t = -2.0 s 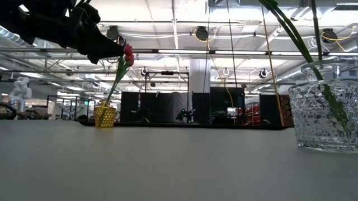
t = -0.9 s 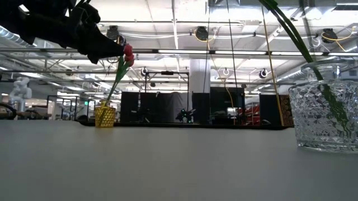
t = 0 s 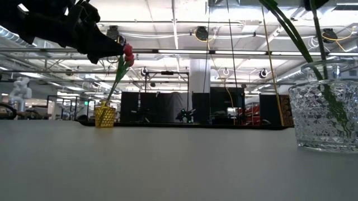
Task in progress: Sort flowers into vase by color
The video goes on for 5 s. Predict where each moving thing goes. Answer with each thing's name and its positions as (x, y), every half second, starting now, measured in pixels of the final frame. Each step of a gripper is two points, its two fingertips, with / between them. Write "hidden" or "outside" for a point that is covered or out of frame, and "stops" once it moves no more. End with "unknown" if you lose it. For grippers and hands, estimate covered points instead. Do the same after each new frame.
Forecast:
flower with green stem: (321, 42) (326, 50) (331, 50) (324, 51) (311, 50) (307, 49) stops
robot's left gripper: (124, 52)/(123, 48) (124, 50)/(123, 46) (124, 50)/(123, 46) (124, 50)/(123, 46) (124, 51)/(123, 47) (124, 51)/(123, 47) (124, 51)/(123, 47) (124, 52)/(123, 48) (125, 57)/(124, 53) (126, 58)/(125, 55) (122, 70)/(121, 66)
robot's right gripper: outside outside outside outside outside outside outside outside (308, 4)/(299, 11) (304, 21)/(297, 28) (302, 40)/(297, 46)

